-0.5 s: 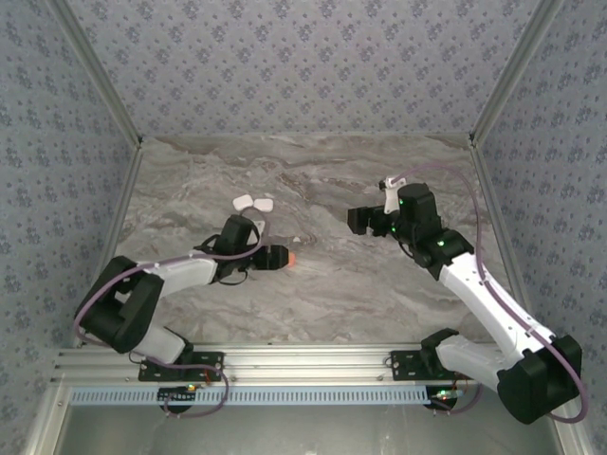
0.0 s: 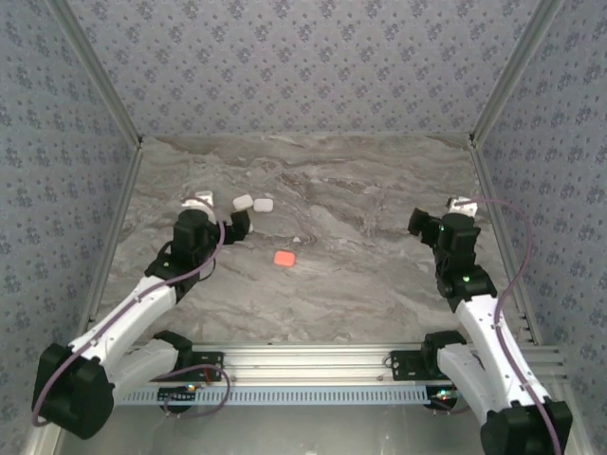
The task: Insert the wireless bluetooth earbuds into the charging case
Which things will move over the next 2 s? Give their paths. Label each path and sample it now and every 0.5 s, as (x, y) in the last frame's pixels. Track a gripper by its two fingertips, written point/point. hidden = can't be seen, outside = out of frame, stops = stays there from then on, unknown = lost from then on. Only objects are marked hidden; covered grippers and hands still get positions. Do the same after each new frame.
robot's left gripper: (209, 215)/(242, 212) (159, 235)/(194, 228) (176, 225)/(209, 226) (175, 216)/(207, 215) (176, 216)/(207, 215)
robot's right gripper: (422, 211)/(458, 223) (424, 235)/(458, 245) (400, 223)/(433, 223) stops

